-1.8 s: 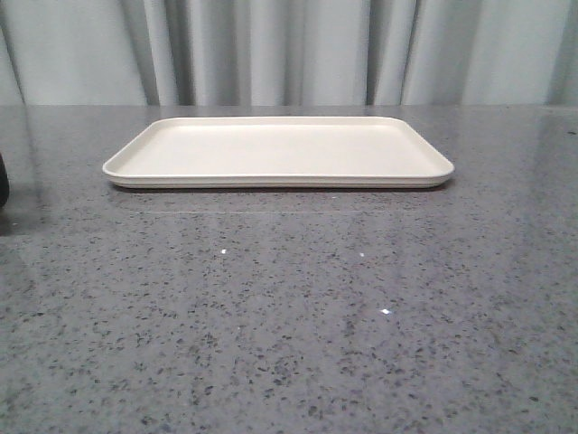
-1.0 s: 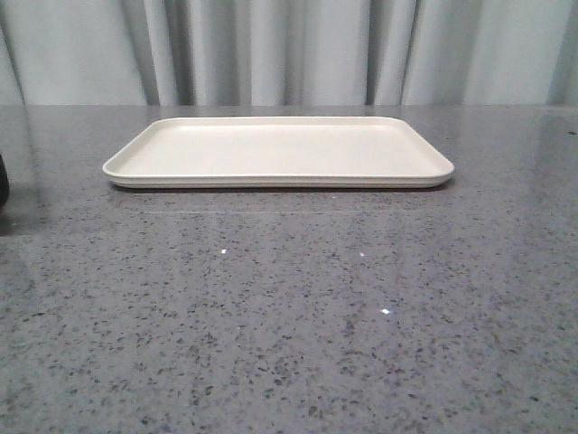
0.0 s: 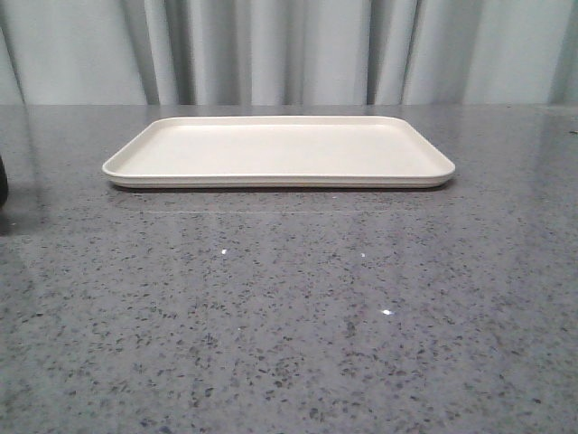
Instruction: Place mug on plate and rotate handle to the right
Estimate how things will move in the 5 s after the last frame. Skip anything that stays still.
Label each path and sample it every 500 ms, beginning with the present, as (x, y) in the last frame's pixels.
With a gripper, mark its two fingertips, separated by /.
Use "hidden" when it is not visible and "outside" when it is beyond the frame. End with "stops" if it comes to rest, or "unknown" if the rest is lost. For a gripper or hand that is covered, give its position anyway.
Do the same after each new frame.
white smiley mug with black handle: (1, 181) (1, 181) (1, 181) (1, 181) (1, 181) (1, 181) hidden hidden (192, 54) (247, 89) (256, 106)
left gripper: outside outside outside outside outside outside outside outside (138, 26)/(154, 21) (201, 68)/(216, 62) (210, 84)/(223, 79)

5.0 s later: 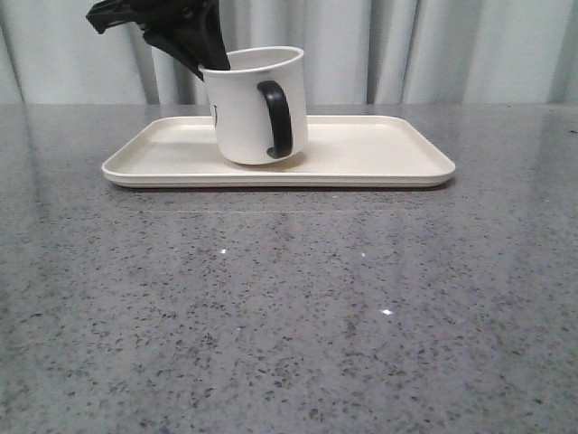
white smiley mug with black handle: (256, 106) (258, 112) (258, 115) (258, 115) (259, 114) (260, 113) (261, 112) (269, 96) (276, 100) (284, 109) (279, 114)
left gripper: (210, 84)/(223, 79) (198, 43)/(228, 35) outside outside outside outside outside outside outside outside outside
right gripper: outside outside outside (351, 3)/(400, 3) (339, 23)/(379, 23) (319, 56)/(344, 57) (298, 89)/(310, 91) (291, 70)/(303, 68) (292, 70)/(302, 67) (294, 76)/(303, 71) (288, 41)/(303, 34)

